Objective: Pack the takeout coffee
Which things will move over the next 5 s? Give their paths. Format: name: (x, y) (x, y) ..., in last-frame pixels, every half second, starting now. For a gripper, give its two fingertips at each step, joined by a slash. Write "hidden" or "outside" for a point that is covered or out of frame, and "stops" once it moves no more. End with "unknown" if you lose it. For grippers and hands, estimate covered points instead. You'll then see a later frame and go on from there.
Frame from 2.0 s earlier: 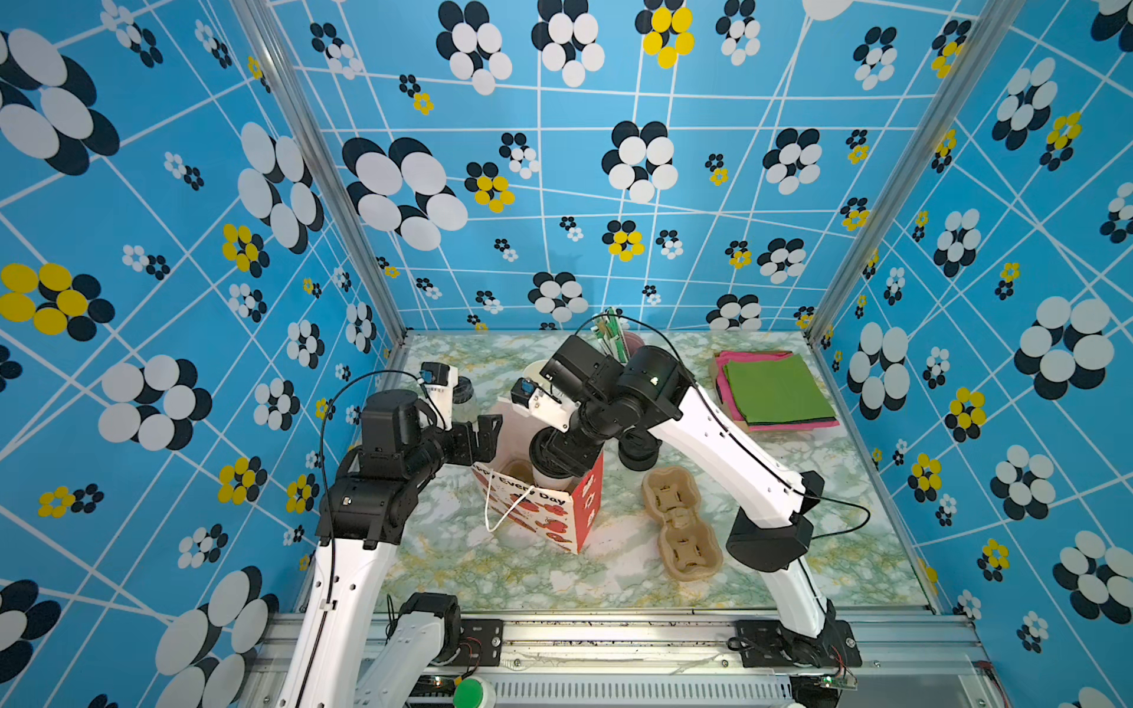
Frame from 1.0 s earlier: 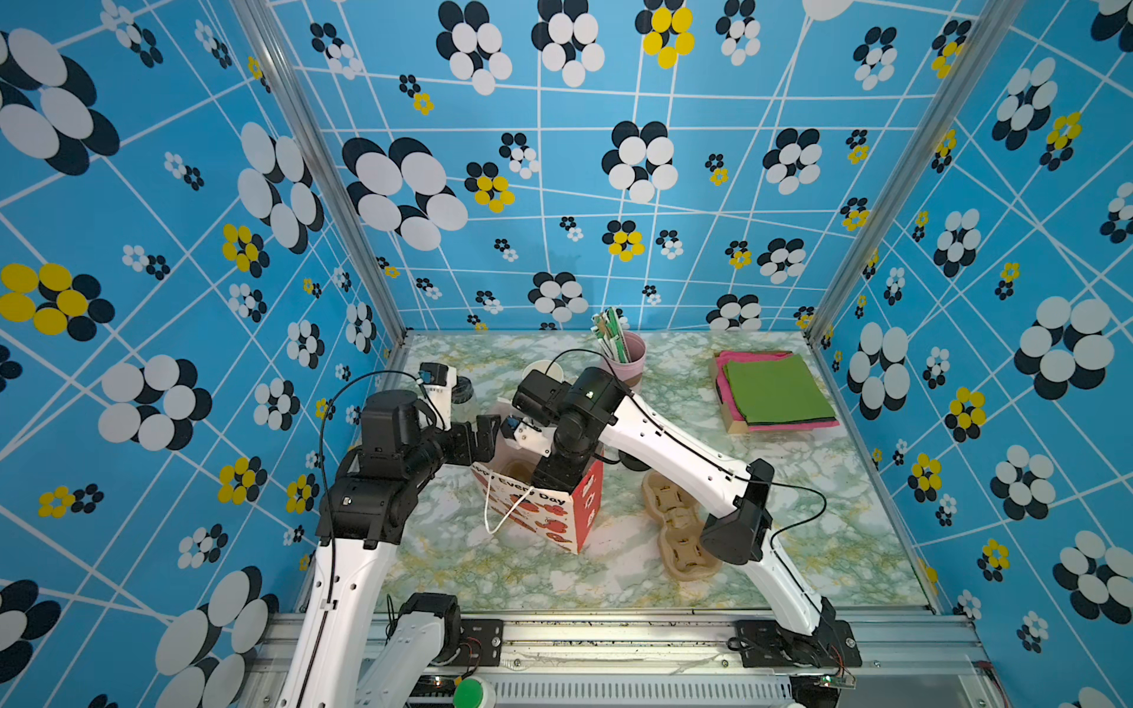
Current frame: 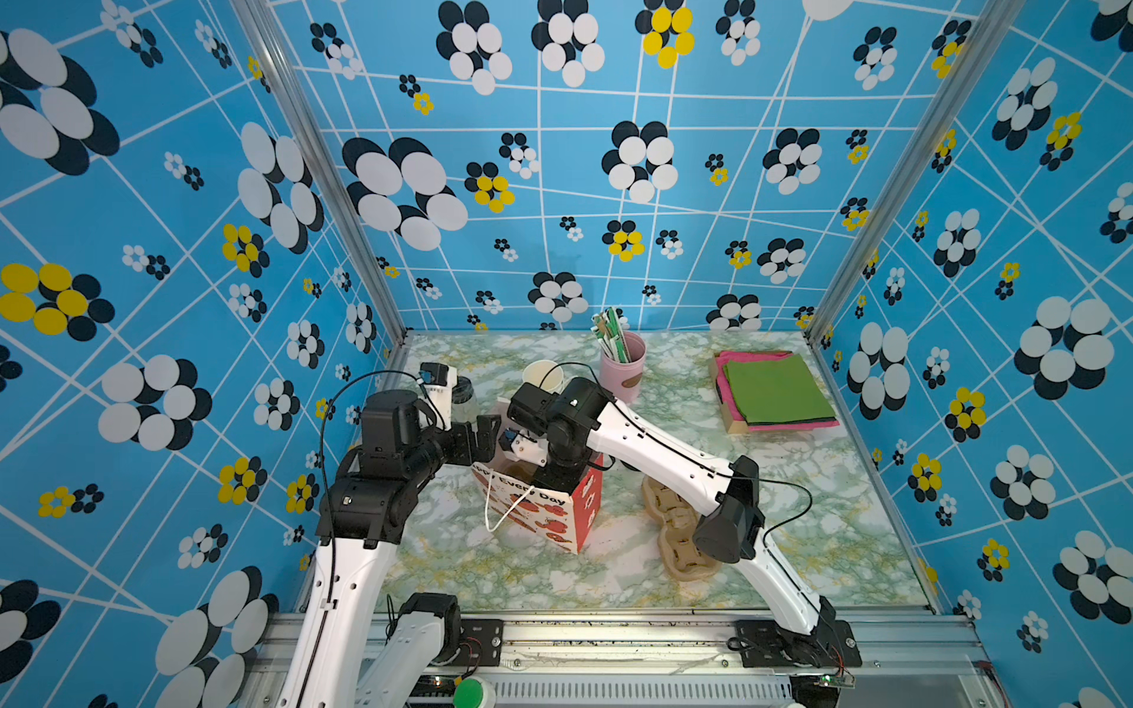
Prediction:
robot's left gripper: (450, 415)/(499, 419) (450, 415)/(499, 419) (450, 415)/(500, 419) (450, 415)/(500, 419) (450, 415)/(500, 419) (450, 409)/(500, 413) (449, 403)/(499, 407) (443, 398)/(494, 401) (425, 383)/(482, 389) (430, 382)/(486, 390) (451, 390)/(502, 397)
robot's right gripper: (549, 505)/(565, 475) (549, 505)/(565, 475) (549, 505)/(565, 475) (549, 505)/(565, 474) (545, 506)/(564, 468) (540, 500)/(563, 457) (541, 497)/(563, 453) (537, 487)/(555, 450) (528, 474)/(546, 439) (526, 437)/(543, 402) (601, 373)/(627, 346)

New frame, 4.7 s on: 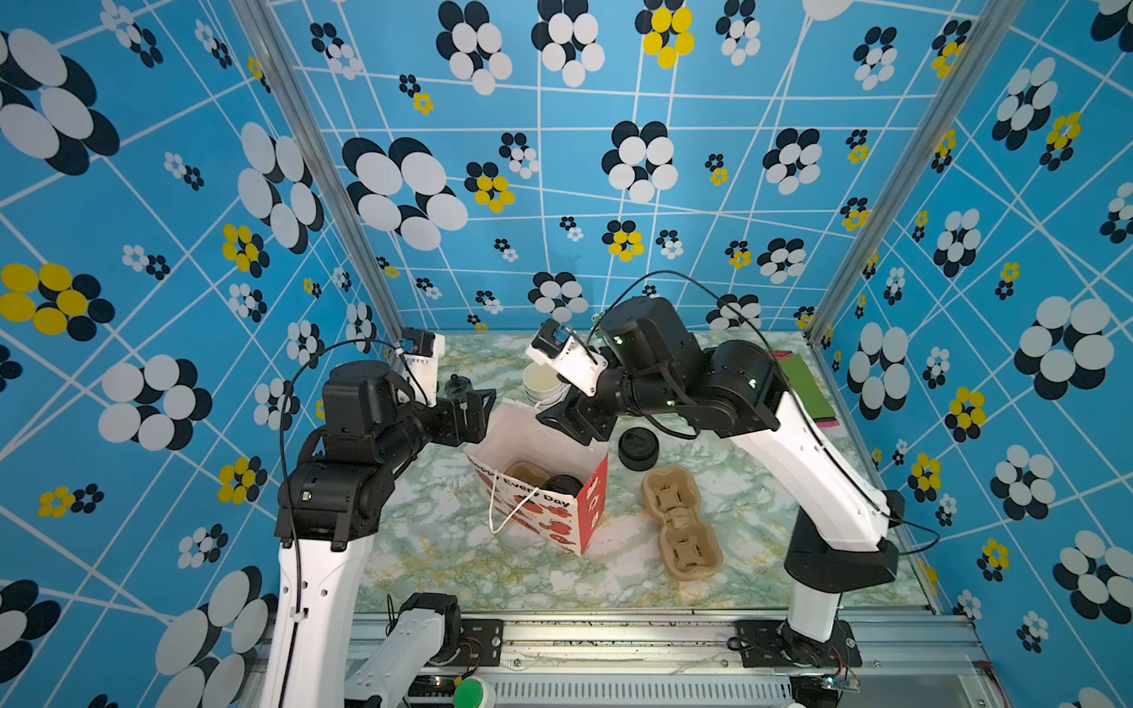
green wrapped straw: hidden (620, 350) (620, 350) (620, 350) (620, 350) (620, 351) (622, 350) (631, 338) (638, 305) (595, 364) (544, 436)
robot's left gripper: (440, 386)/(494, 394) (457, 390)/(506, 396) (464, 386)/(511, 391) (465, 385)/(512, 390) (467, 379)/(514, 386) (467, 380)/(514, 386) (468, 378)/(515, 384) (467, 378)/(513, 383) (466, 378)/(513, 383) (449, 380)/(497, 380) (449, 384)/(497, 382)
robot's right gripper: (540, 418)/(560, 379) (624, 345)/(650, 328) (620, 333)/(634, 326) (614, 331)/(623, 326) (611, 346)/(619, 342) (616, 345)/(617, 344) (623, 337)/(624, 336) (639, 306)/(640, 306) (673, 275)/(674, 274) (588, 345)/(588, 343) (528, 407)/(528, 406)

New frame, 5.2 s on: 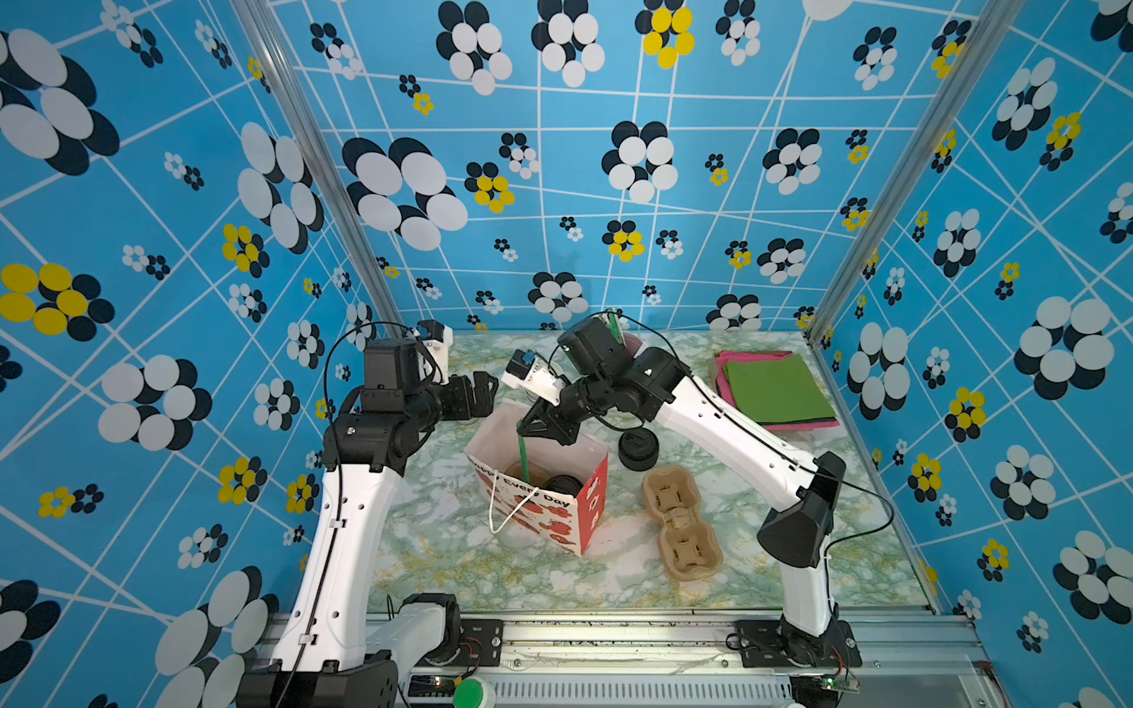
robot's right gripper: (520, 433)/(522, 428) (520, 436)/(531, 409) (663, 338)/(701, 320) (785, 376)/(822, 394) (823, 379)/(846, 405) (819, 390)/(837, 416) (818, 396)/(831, 415) (820, 398)/(828, 410) (825, 395)/(826, 396) (799, 382)/(800, 383) (761, 388)/(762, 388)

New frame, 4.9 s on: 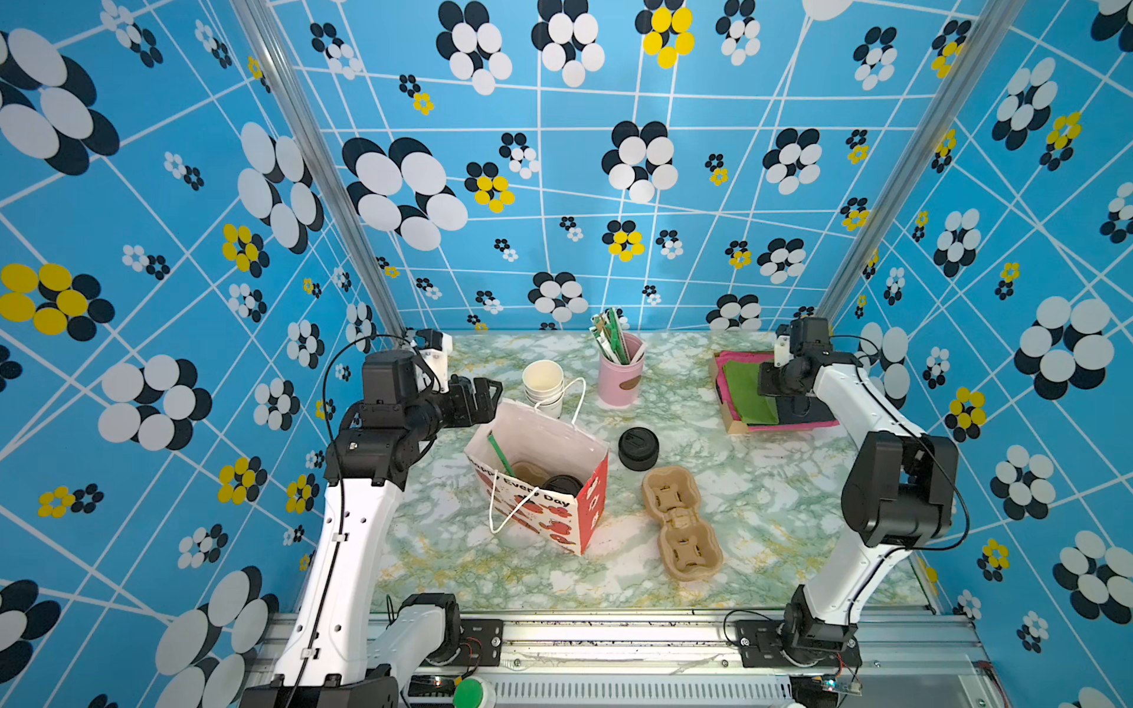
green napkin: (756, 389) (752, 389) (752, 389) (751, 389) (750, 389) (742, 384) (710, 355) (678, 327) (623, 321) (570, 335) (557, 332)
robot's left gripper: (455, 390)/(500, 386) (455, 390)/(500, 386) (455, 390)/(500, 386) (454, 389)/(500, 386) (453, 389)/(499, 386) (453, 389)/(499, 386) (452, 389)/(498, 386) (465, 378)/(509, 382) (493, 338)/(525, 352) (518, 318)/(539, 333) (547, 324)/(557, 335)
robot's right gripper: (767, 385)/(768, 385) (737, 403)/(747, 401) (733, 374)/(763, 373) (760, 374)/(786, 387) (751, 377)/(771, 389) (753, 383)/(758, 386) (770, 353)/(771, 354) (730, 312)/(731, 312) (622, 325)/(622, 325) (574, 335)/(575, 335) (574, 323)/(574, 322)

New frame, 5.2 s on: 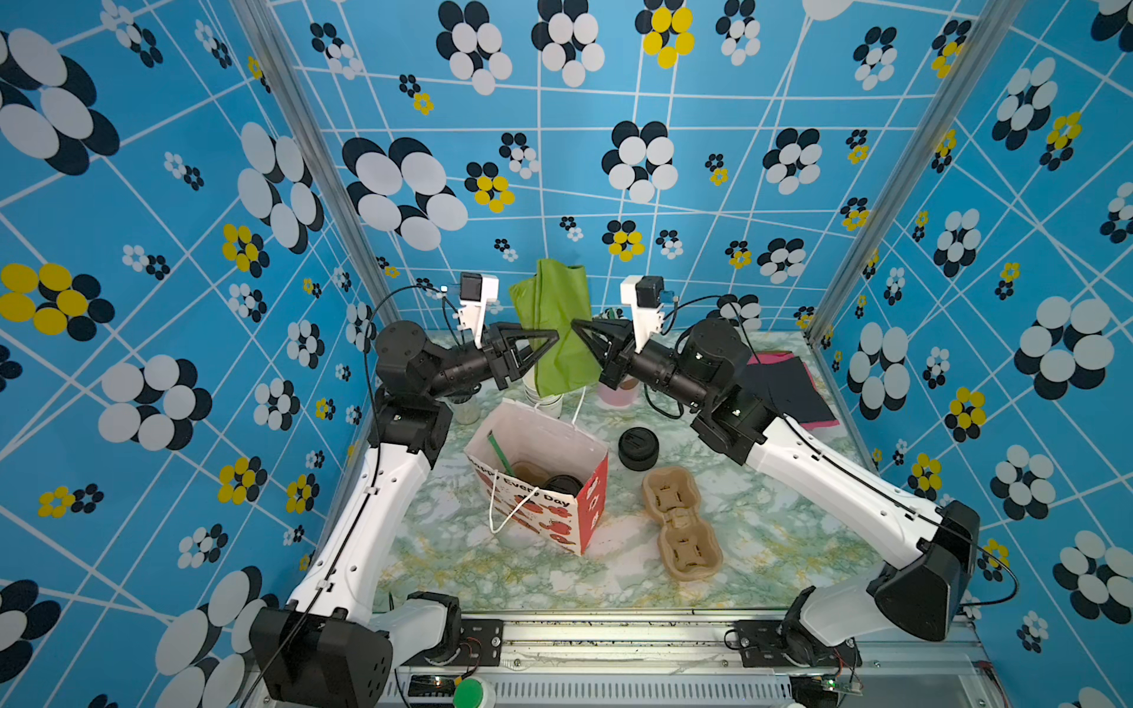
green napkin: (556, 329) (559, 366) (557, 388) (555, 393) (539, 390) (536, 399) (525, 416) (525, 437) (526, 455) stops
robot's left gripper: (553, 330)/(557, 335) (554, 361)/(555, 362) (546, 389)/(546, 390) (547, 393)/(547, 395) (518, 371)/(536, 394) (481, 361)/(524, 394) (469, 358)/(516, 387) (468, 354)/(516, 383) (468, 353)/(516, 381) (470, 361)/(516, 389) (471, 369)/(517, 396)
robot's right gripper: (573, 323)/(574, 322) (568, 357)/(595, 318) (600, 388)/(612, 335) (574, 394)/(576, 371) (553, 380)/(554, 379) (550, 387)/(550, 386) (539, 404)/(540, 403) (535, 434)/(540, 429) (523, 444)/(546, 416) (554, 411)/(582, 373) (597, 478)/(623, 437)

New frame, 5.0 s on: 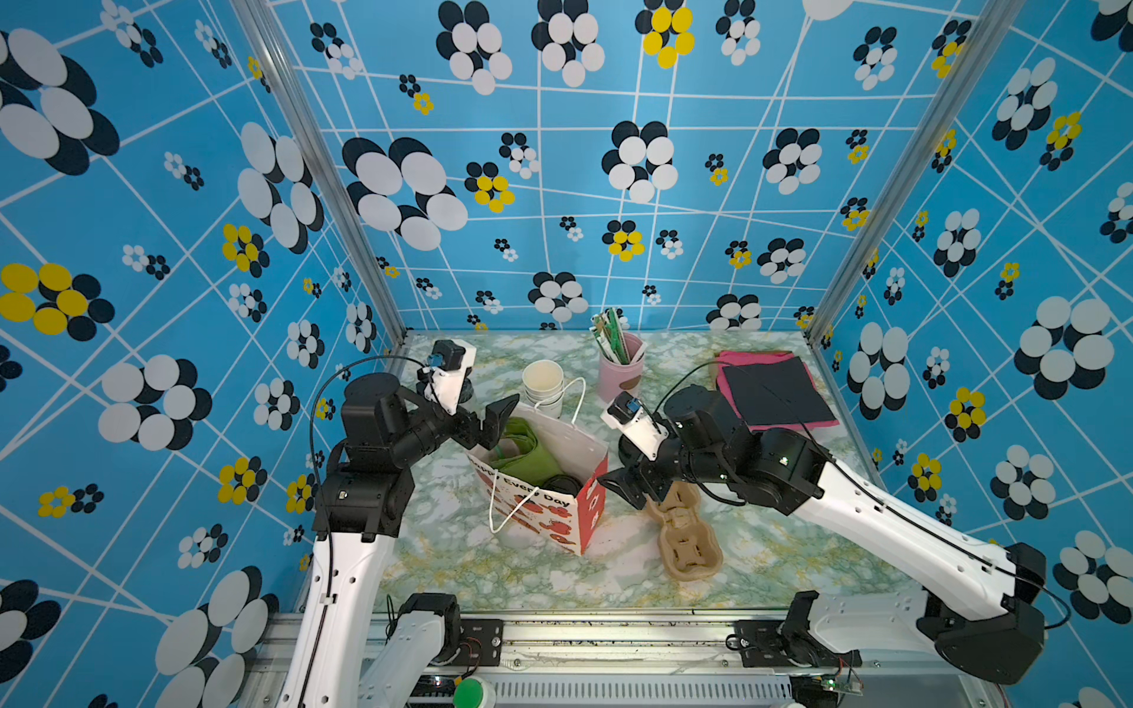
red and white paper bag: (540, 478) (540, 478) (536, 472) (532, 465) (528, 458) (528, 458) (527, 458) (526, 458) (526, 458) (527, 459) (540, 460)
coffee cup with black lid: (563, 496) (563, 496) (560, 489) (557, 480) (554, 471) (554, 471) (554, 471) (554, 471) (554, 471) (555, 471) (568, 473)
green napkin: (524, 457) (524, 457) (518, 454) (510, 450) (503, 446) (503, 446) (503, 446) (503, 446) (503, 446) (506, 446) (521, 442)
robot's left gripper: (472, 369)/(517, 396) (472, 369)/(517, 395) (472, 368)/(517, 395) (469, 366)/(515, 391) (442, 366)/(494, 379) (397, 388)/(445, 377) (401, 439)/(442, 419) (410, 438)/(453, 424) (417, 436)/(461, 426) (429, 431)/(473, 425) (453, 430)/(495, 429)
robot's right gripper: (599, 480)/(625, 439) (605, 483)/(635, 444) (602, 465)/(637, 431) (596, 435)/(633, 408) (589, 423)/(626, 399) (658, 402)/(701, 390) (743, 415)/(788, 423) (742, 427)/(785, 434) stops

